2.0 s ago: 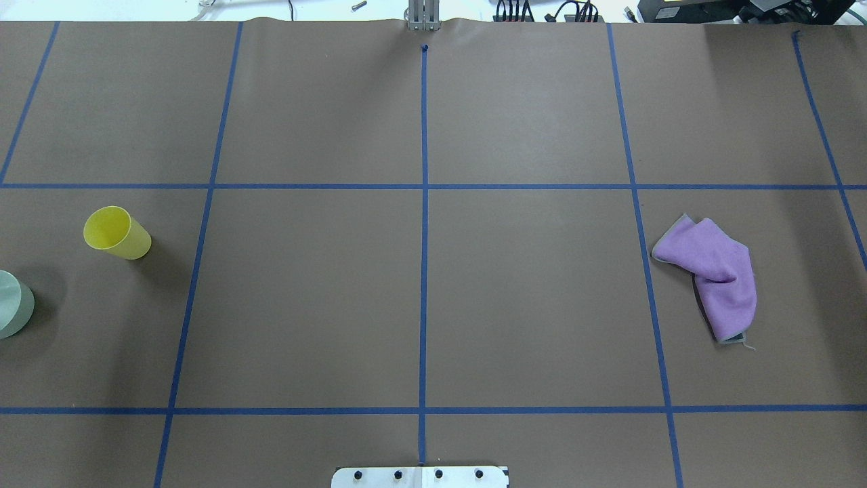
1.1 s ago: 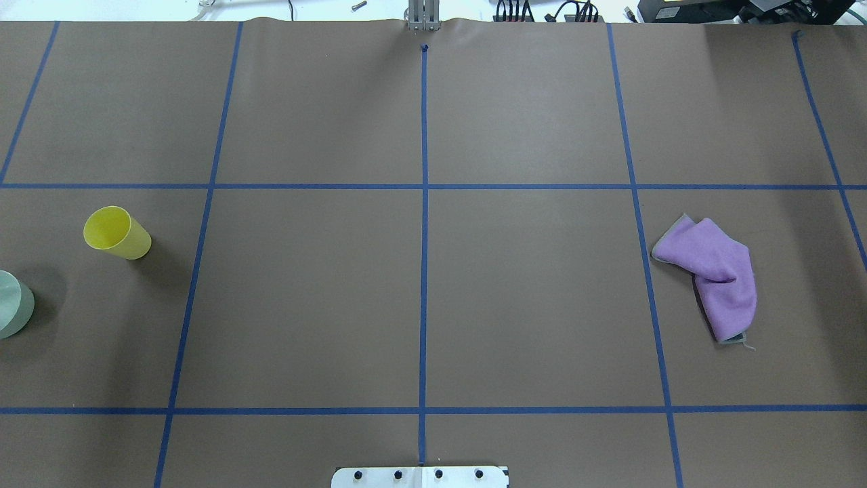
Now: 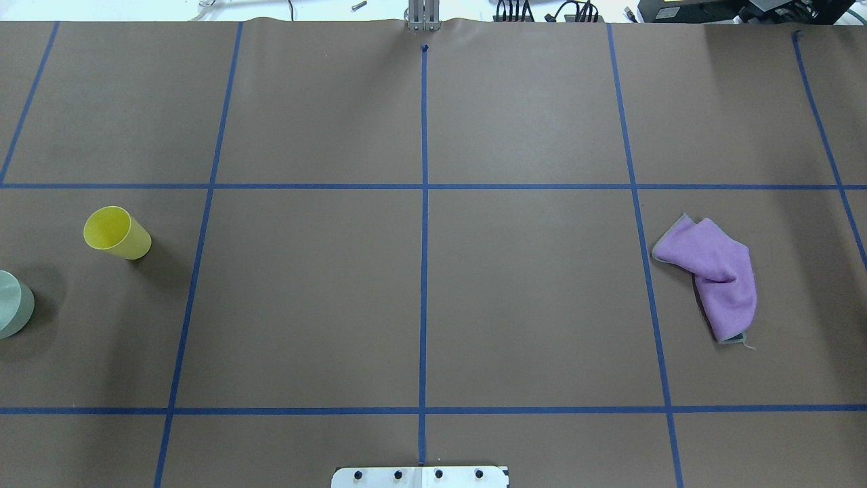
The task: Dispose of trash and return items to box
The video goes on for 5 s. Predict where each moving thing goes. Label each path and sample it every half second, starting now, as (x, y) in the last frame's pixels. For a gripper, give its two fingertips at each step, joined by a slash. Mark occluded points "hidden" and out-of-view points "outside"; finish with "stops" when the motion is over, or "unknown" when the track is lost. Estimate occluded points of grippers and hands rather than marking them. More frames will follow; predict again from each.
yellow cup: (117, 233) (117, 233) (117, 233) (117, 233) (117, 233) (119, 234) (115, 228) (91, 202) (65, 174) (24, 154) hidden
robot's left gripper: outside outside outside (30, 210)/(71, 204) (89, 230)/(130, 223) (112, 245)/(142, 241) (126, 244)/(127, 244) (99, 219)/(100, 219) (72, 194)/(73, 193) (36, 176)/(37, 175) outside
robot's right gripper: outside outside outside outside outside outside (828, 206)/outside (758, 234)/(804, 225) (701, 259)/(743, 245) (700, 259)/(723, 251) (699, 248)/(700, 248)

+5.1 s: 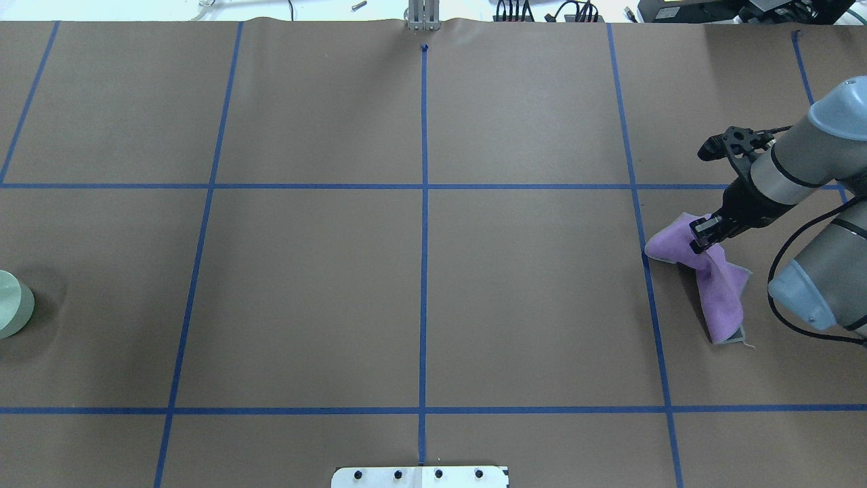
purple cloth: (706, 271) (694, 263) (689, 252) (695, 244) (706, 234) (743, 224) (785, 222) (816, 228) (846, 234) hidden hidden
robot's left gripper: outside outside outside outside outside outside outside outside outside outside/(2, 277) outside/(18, 291)
robot's right gripper: (696, 247)/(697, 247) (698, 235)/(699, 235) (707, 227)/(708, 226) (714, 220)/(715, 220) (732, 209)/(733, 208) (785, 196)/(785, 196) (837, 190)/(838, 190) outside outside outside outside

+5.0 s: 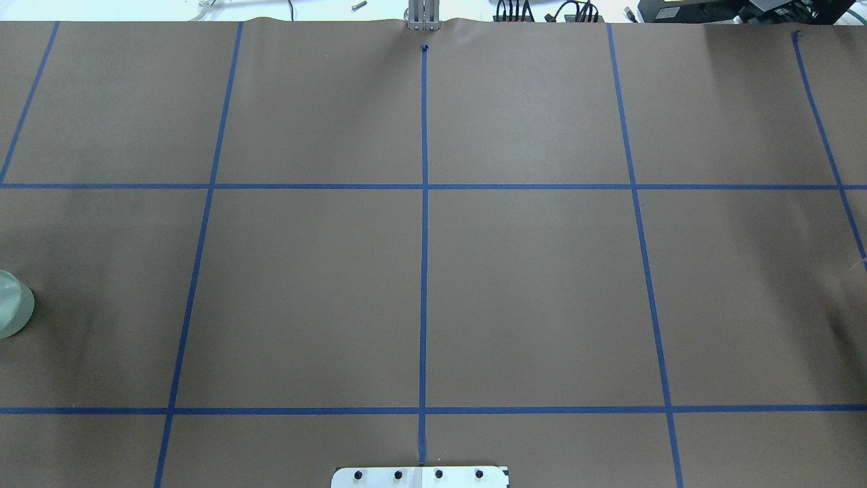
pale green bowl: (7, 304) (9, 301) (23, 283) (27, 271) (15, 255) hidden hidden hidden hidden hidden hidden
robot's left gripper: outside/(18, 291) (4, 288)/(15, 292) (21, 283)/(21, 283) (28, 276)/(29, 276) outside outside outside outside outside outside outside

